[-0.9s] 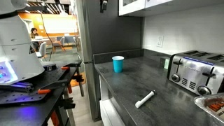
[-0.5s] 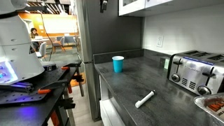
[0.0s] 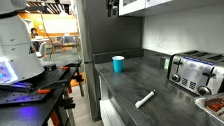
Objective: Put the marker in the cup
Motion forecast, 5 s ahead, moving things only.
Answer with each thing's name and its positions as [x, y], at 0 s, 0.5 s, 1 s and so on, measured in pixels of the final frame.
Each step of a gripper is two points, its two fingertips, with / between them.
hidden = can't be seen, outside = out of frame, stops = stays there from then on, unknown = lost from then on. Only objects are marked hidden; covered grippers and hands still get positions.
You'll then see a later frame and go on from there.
white marker with black tip: [145, 99] [145, 99] [145, 99] [145, 99] [145, 99] [145, 99] [146, 96] [147, 92] [147, 87] [136, 67] [124, 57]
gripper: [115, 15]/[110, 17] [138, 42]/[129, 41] [143, 52]/[134, 50] [145, 58]/[134, 54] [161, 79]/[146, 72] [165, 95]/[151, 86] [162, 104]/[150, 95] [158, 102]/[154, 99] [152, 84]/[149, 83] [139, 64]/[135, 63] [124, 53]/[121, 52]

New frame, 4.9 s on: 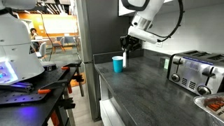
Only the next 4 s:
white marker with black tip: [125, 58] [118, 53] [116, 54] [118, 48] [119, 43] [120, 50] [118, 56] [119, 61] [119, 62]
gripper: [126, 54]/[124, 54] [120, 50]/[117, 48] [118, 49]/[115, 48] [122, 42]/[120, 41] [121, 40]/[119, 40] [121, 46]/[119, 46] [120, 52]/[118, 52] [120, 54]/[118, 54] [124, 51]/[118, 51]

